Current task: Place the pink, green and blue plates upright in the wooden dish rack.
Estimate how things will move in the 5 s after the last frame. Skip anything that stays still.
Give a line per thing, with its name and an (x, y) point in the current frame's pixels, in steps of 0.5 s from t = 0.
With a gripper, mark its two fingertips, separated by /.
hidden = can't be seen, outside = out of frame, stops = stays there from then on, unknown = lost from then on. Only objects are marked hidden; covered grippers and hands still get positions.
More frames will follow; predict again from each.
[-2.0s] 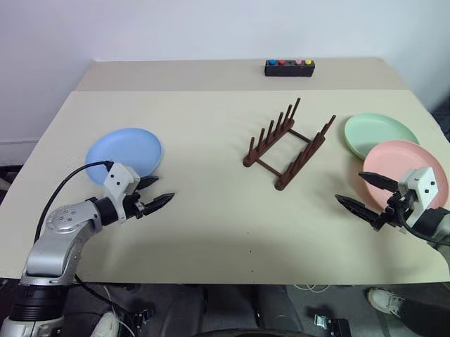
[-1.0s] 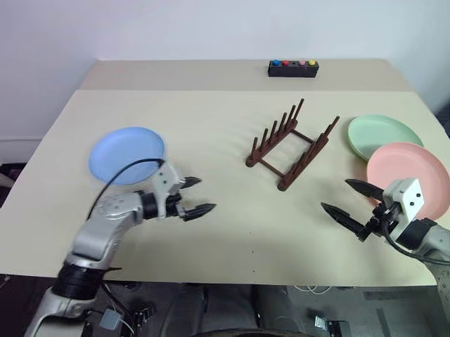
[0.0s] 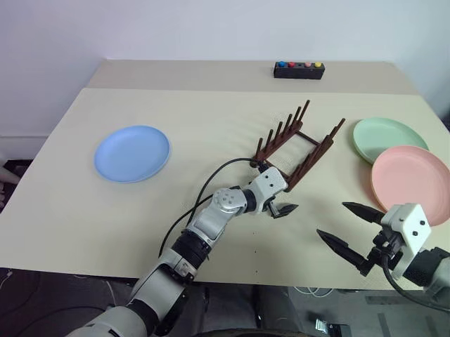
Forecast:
wooden dish rack: (295, 151) (304, 145) (306, 142) (307, 142) (306, 142) (300, 135) (300, 132) (300, 132) (299, 132) (299, 130) (298, 128)
left gripper: (283, 180)/(298, 205) (288, 186)/(295, 190) (289, 183)/(293, 189) (291, 181)/(302, 197) (291, 175)/(307, 199) (273, 153)/(290, 172) (269, 150)/(286, 169) (277, 156)/(293, 178) (276, 153)/(292, 173) stops

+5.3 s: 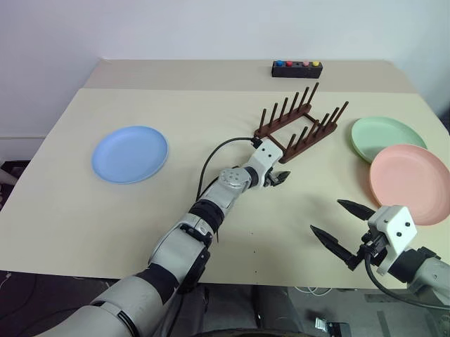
wooden dish rack: (297, 127) (298, 127) (296, 126) (291, 124) (292, 124) (285, 128) (274, 136) (271, 138) (272, 139) (274, 139) (273, 152)
pink plate: (412, 185) (412, 185) (410, 183) stops
green plate: (389, 143) (389, 143) (387, 142) stops
left gripper: (275, 151)/(290, 171) (276, 153)/(285, 165) (272, 160)/(275, 163) (243, 168)/(244, 170) (223, 166)/(224, 168) (229, 172)/(231, 174) (235, 173)/(246, 189) (239, 167)/(253, 192) (247, 163)/(261, 185) (253, 163)/(265, 178) (246, 177)/(251, 186)
right gripper: (337, 200)/(310, 225) (337, 201)/(310, 226) (334, 193)/(307, 217) (311, 157)/(286, 175) (287, 141)/(273, 150) (270, 143)/(264, 147) (262, 145)/(246, 157) (264, 152)/(243, 175) (288, 170)/(267, 196) (314, 183)/(291, 206) (326, 194)/(305, 219)

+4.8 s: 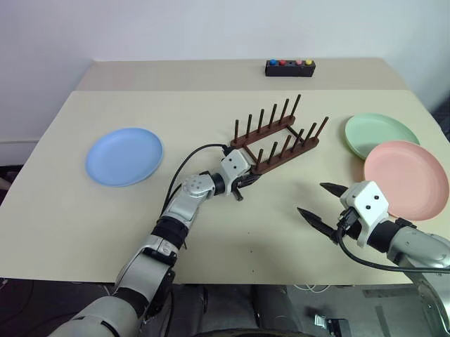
wooden dish rack: (277, 139) (267, 171) (292, 192) (295, 193) (297, 194) (297, 194) (297, 194) (295, 180) (292, 164) stops
left gripper: (255, 168)/(262, 176) (232, 191)/(235, 202) (252, 206)/(254, 220) (252, 203)/(255, 226) (251, 205)/(254, 232) (247, 234)/(247, 237) (257, 226)/(257, 229) (257, 209)/(257, 212) (255, 190)/(256, 192) (253, 187)/(257, 204) (251, 185)/(258, 215)
right gripper: (320, 184)/(297, 207) (336, 209)/(316, 236) (339, 214)/(318, 240) (341, 217)/(319, 243) (343, 221)/(324, 243) (345, 237)/(343, 239) (341, 224)/(340, 227) (333, 209)/(332, 212) (323, 192)/(322, 194) (355, 190)/(341, 199) (387, 188)/(360, 203)

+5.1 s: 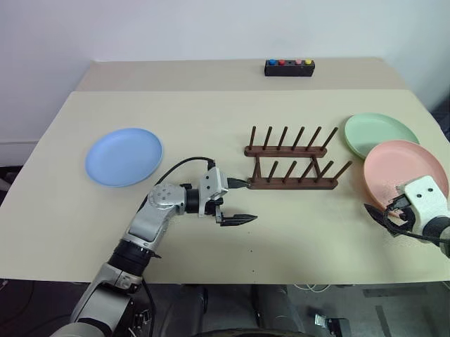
pink plate: (406, 180) (414, 183) (430, 145) (379, 81) (367, 79) (370, 94) (360, 107) (356, 113) (351, 125) (347, 136) (346, 138)
left gripper: (250, 184)/(258, 217) (248, 183)/(256, 216) (248, 181)/(256, 213) (243, 174)/(253, 206) (241, 174)/(251, 205) (240, 175)/(250, 206) (237, 175)/(246, 206) stops
right gripper: (394, 188)/(364, 204) (390, 195)/(380, 201) (397, 173)/(393, 177) (377, 116)/(363, 122) (380, 103)/(367, 107) (390, 103)/(383, 105) (382, 112)/(375, 113) (378, 117)/(371, 117) (377, 120)/(368, 121) (383, 120)/(374, 122) (409, 130)/(392, 137)

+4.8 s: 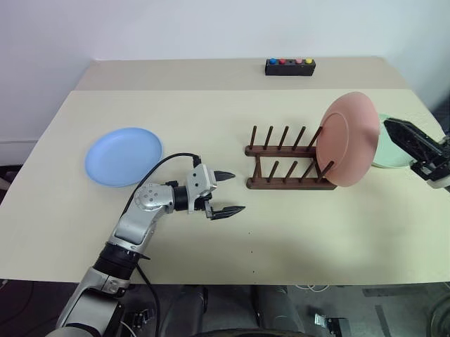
pink plate: (347, 139) (344, 138) (343, 137) (342, 137) (340, 136) (340, 136) (344, 137) (347, 138) (349, 138) (353, 139) (357, 139)
green plate: (381, 140) (378, 138) (388, 134) (398, 129) (435, 111) (435, 53) (378, 24) (323, 68) (319, 99) (320, 108) (320, 114)
left gripper: (236, 176)/(245, 207) (237, 176)/(246, 209) (236, 177)/(245, 208) (234, 177)/(244, 208) (235, 172)/(246, 205) (234, 167)/(245, 200) (227, 160)/(239, 193) (219, 156)/(232, 187) stops
right gripper: (390, 118)/(383, 121) (436, 147)/(404, 159) (410, 151)/(392, 159) (385, 155)/(380, 159) (410, 146)/(406, 150) (421, 100)/(409, 104) (377, 71)/(359, 76) (330, 102)/(318, 106) (329, 120)/(320, 123) (330, 126)/(322, 128) (330, 130)/(322, 132)

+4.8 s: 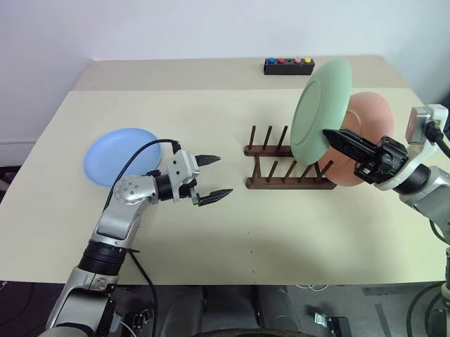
pink plate: (356, 139) (358, 140) (364, 141) (367, 142) stops
green plate: (321, 112) (320, 116) (313, 130) (308, 138) stops
blue plate: (122, 157) (122, 157) (122, 157) (122, 157) (120, 158) (120, 157) (120, 156) (120, 156) (144, 139) (186, 88) (225, 56)
left gripper: (221, 158)/(233, 190) (221, 159)/(233, 190) (221, 159)/(233, 190) (220, 158)/(233, 189) (180, 129)/(198, 157) (113, 118)/(137, 135) (79, 139)/(106, 150) (82, 150)/(96, 156) (109, 130)/(112, 133) (142, 79)/(145, 82) (172, 46)/(175, 49)
right gripper: (330, 128)/(322, 131) (330, 133)/(322, 135) (334, 129)/(325, 136) (358, 109)/(342, 127) (337, 107)/(316, 144) (294, 127)/(277, 172) (280, 136)/(266, 181) (278, 136)/(264, 182) (280, 132)/(265, 179) (276, 117)/(265, 160) (257, 103)/(254, 140)

